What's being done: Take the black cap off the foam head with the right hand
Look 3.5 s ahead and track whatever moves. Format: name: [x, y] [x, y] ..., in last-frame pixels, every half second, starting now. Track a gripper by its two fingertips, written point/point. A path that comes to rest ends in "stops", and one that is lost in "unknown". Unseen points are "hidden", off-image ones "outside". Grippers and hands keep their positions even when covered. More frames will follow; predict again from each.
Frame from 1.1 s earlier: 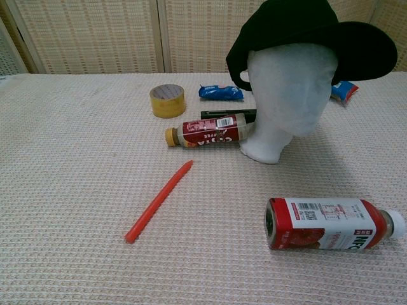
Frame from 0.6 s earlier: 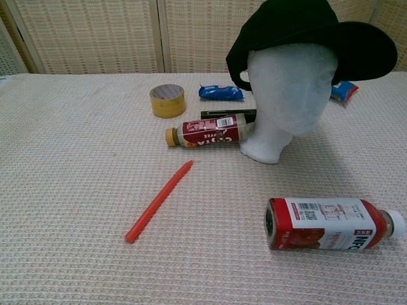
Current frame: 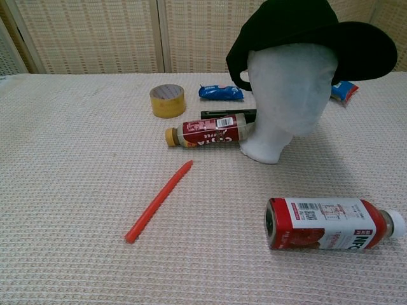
black baseball cap: [308, 39] [308, 39] [309, 39] [312, 35] [324, 16] [353, 3] [385, 76] [366, 106]
black robot gripper: outside outside [341, 33]/[356, 67] [350, 26]/[357, 46] [378, 0]/[383, 3] outside outside outside

